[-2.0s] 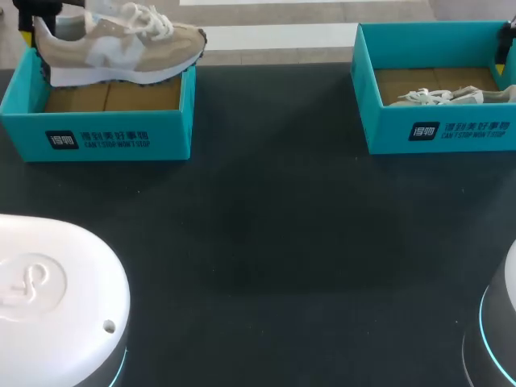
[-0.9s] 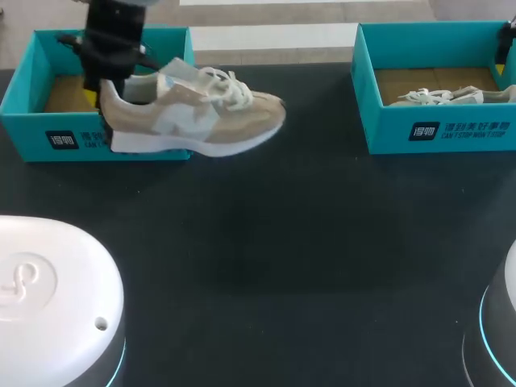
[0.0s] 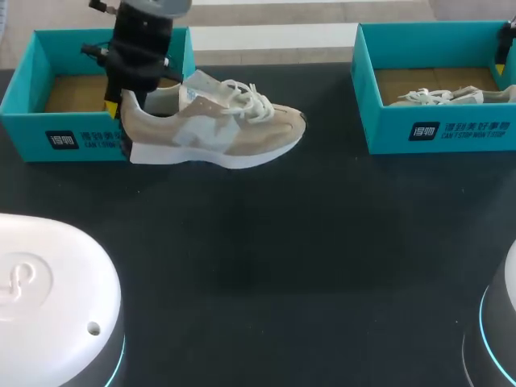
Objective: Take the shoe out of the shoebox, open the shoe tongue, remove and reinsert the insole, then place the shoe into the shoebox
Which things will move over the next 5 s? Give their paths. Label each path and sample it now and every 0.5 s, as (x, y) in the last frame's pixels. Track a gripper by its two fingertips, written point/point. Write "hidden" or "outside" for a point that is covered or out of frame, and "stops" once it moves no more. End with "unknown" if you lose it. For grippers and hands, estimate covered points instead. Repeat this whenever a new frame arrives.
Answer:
beige and white sneaker: (211, 126) (235, 165) (266, 223) (258, 251) (255, 266) stops
robot's left gripper: (124, 121)/(116, 119) (150, 167)/(142, 166) (181, 221)/(174, 220) (180, 254)/(173, 253) (179, 271)/(173, 271) (201, 259)/(166, 260) (176, 241)/(129, 257) (158, 236)/(113, 261) (138, 229)/(107, 266) (124, 233)/(105, 274) (114, 248)/(106, 288)

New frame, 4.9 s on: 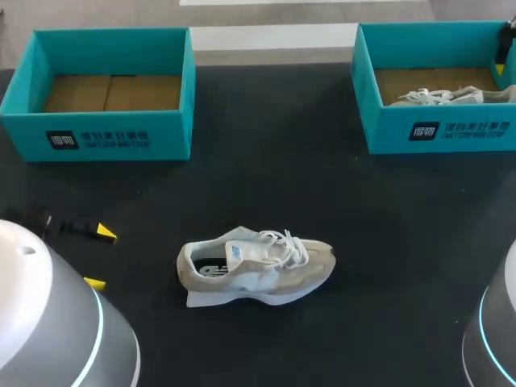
robot's left gripper: (115, 245)/(105, 286) (114, 252)/(107, 292) (120, 256)/(112, 297) (157, 258)/(154, 299) (181, 257)/(180, 298) (196, 253)/(196, 294) (208, 256)/(207, 296) stops
robot's right gripper: (501, 76)/outside (501, 76)/outside (501, 76)/outside (501, 76)/outside (501, 76)/outside (501, 76)/outside (501, 76)/outside (501, 76)/outside (501, 76)/outside (478, 89)/outside (431, 128)/(476, 135)

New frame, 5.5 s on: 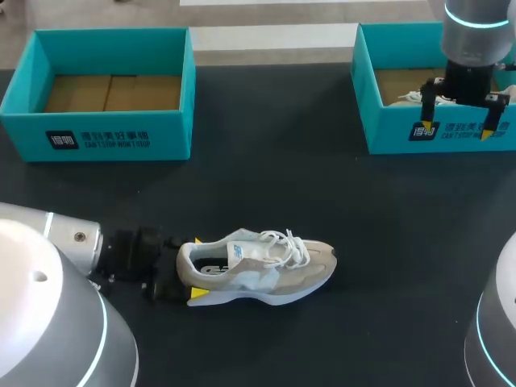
robot's right gripper: (431, 133)/(477, 140) (406, 156)/(453, 163) (342, 202)/(389, 208) (331, 207)/(378, 214) (294, 239)/(343, 240) (263, 244)/(312, 243) (234, 256)/(282, 251) (211, 257)/(258, 248) (195, 263)/(241, 249) (217, 261)/(262, 245) (230, 264)/(271, 248)

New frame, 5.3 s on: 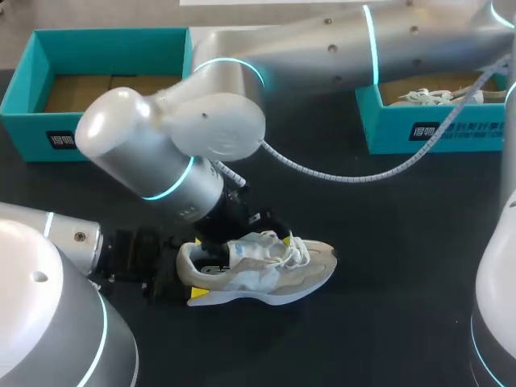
robot's right gripper: (247, 268)/(286, 248) (267, 253)/(282, 246) (295, 247)/(296, 247) (309, 256)/(327, 251) (308, 266)/(348, 252) (284, 229)/(325, 213) (239, 203)/(274, 188) (225, 218)/(228, 216) (223, 227)/(223, 227) (226, 245)/(226, 245) (226, 243)/(226, 243)

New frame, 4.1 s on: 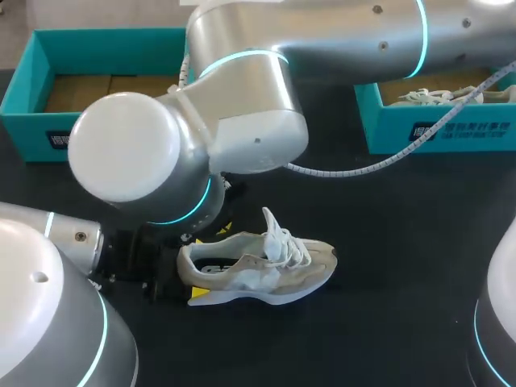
black insole: (252, 270) (252, 270) (252, 270) (252, 270) (252, 270) (252, 270) (252, 270) (252, 270) (254, 267) (257, 262) (260, 257)
robot's right gripper: (223, 230)/(223, 230) (225, 244)/(225, 244) (227, 245)/(227, 245) (230, 254)/(230, 254) (236, 259)/(236, 259) (245, 266)/(245, 266) (249, 266)/(249, 264) (246, 270)/(248, 259) (246, 275)/(246, 274) (251, 261)/(251, 260) (263, 240)/(263, 239)

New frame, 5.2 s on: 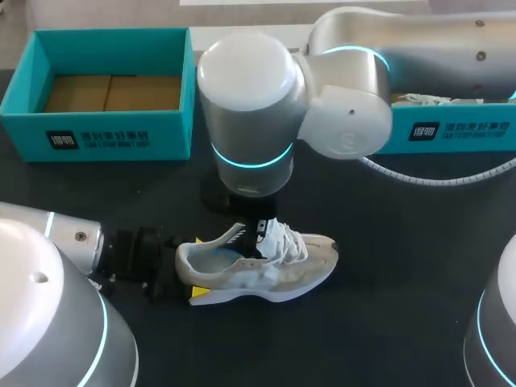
black insole: (261, 255) (260, 256) (257, 256) (252, 255) (242, 249) (233, 245) (227, 251) (224, 253) stops
robot's right gripper: (261, 237)/(261, 237) (259, 242)/(259, 242) (248, 242)/(248, 241) (237, 238)/(237, 238) (230, 230)/(230, 229) (235, 224)/(235, 223) (221, 237)/(221, 237) (216, 244)/(215, 239) (220, 248)/(216, 221) (212, 243)/(209, 215) (225, 248)/(219, 230)

